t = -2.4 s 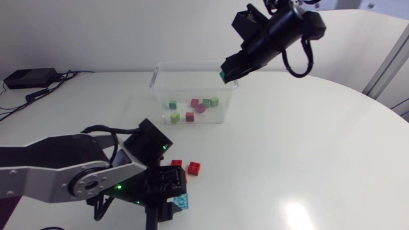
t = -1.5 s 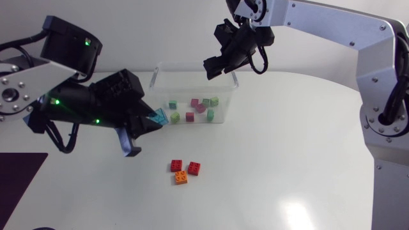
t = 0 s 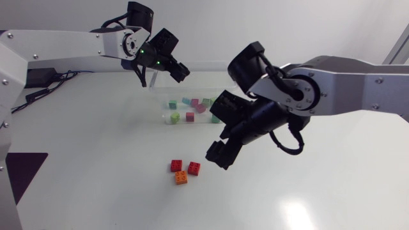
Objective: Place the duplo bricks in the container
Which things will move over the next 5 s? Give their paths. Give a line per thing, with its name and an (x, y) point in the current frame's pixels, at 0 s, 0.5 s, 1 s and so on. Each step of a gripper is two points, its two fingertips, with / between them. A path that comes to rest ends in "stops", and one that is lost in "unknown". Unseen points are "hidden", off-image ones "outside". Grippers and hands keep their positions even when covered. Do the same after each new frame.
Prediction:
red duplo brick: (194, 168) (194, 168) (194, 168) (194, 168) (193, 168) (194, 167) (201, 158) (207, 151) (212, 140) (215, 103) (213, 76)
red duplo brick: (176, 165) (176, 165) (176, 165) (176, 165) (176, 165) (176, 165) (176, 165) (177, 165) (177, 164) (179, 163) (174, 139)
robot's left gripper: (177, 66)/(190, 78) (152, 29)/(172, 47) (142, 85)/(155, 112) (144, 127)/(149, 157) (145, 139)/(147, 169) (147, 142)/(149, 172) (164, 156)/(163, 185) (172, 157)/(170, 183) (176, 155)/(174, 176) (179, 164)/(178, 172) (173, 144)/(172, 153)
robot's right gripper: (206, 162)/(222, 139) (198, 177)/(211, 155) (191, 175)/(202, 154) (192, 176)/(200, 157) (193, 178)/(199, 164) (193, 175)/(196, 167) (201, 159)/(205, 150) (208, 158)/(212, 148) (213, 146)/(217, 137) (216, 120)/(221, 112) (210, 78)/(217, 74)

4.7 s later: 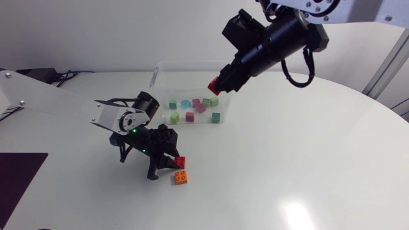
red duplo brick: (215, 86) (211, 70) (208, 82) (200, 114) hidden hidden hidden hidden hidden hidden hidden
red duplo brick: (180, 162) (171, 123) (167, 94) (170, 75) (172, 88) (174, 100) (176, 111) (176, 111) hidden hidden hidden
robot's left gripper: (178, 163)/(177, 172) (170, 126)/(170, 134) (165, 97)/(167, 106) (171, 71)/(174, 79) (183, 70)/(187, 76) (180, 69)/(189, 85) (156, 64)/(168, 86) (130, 89)/(143, 113) (107, 114)/(123, 139) (92, 124)/(111, 148) (84, 127)/(105, 152)
robot's right gripper: (214, 91)/(221, 85) (209, 73)/(216, 70) (209, 76)/(216, 73) (208, 77)/(225, 70) (208, 101)/(227, 87) (195, 151)/(209, 129) (187, 178)/(197, 153) (180, 183)/(187, 158) (180, 188)/(185, 163) (182, 192)/(186, 169) (183, 190)/(185, 178)

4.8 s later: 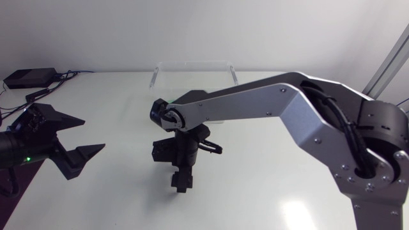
green duplo brick: hidden hidden hidden hidden (219, 109) (217, 111) (210, 116) stops
orange duplo brick: hidden hidden (190, 133) (207, 94) (214, 73) (214, 77) (219, 108) stops
robot's left gripper: (88, 127)/(108, 152) (73, 127)/(97, 147) (62, 129)/(91, 144) (60, 136)/(91, 149) (61, 139)/(91, 152) (57, 139)/(89, 152) (55, 139)/(87, 151) (54, 135)/(88, 148) (53, 130)/(89, 142) (46, 131)/(84, 141) (49, 137)/(86, 144)
robot's right gripper: (182, 191)/(184, 172) (186, 187)/(187, 177) (193, 141)/(197, 131) (211, 87)/(217, 80) (215, 79)/(221, 74) (214, 75)/(221, 70) (227, 75)/(246, 64) (273, 77)/(299, 67) (317, 89)/(352, 80) (340, 110)/(383, 101) (337, 127)/(380, 122)

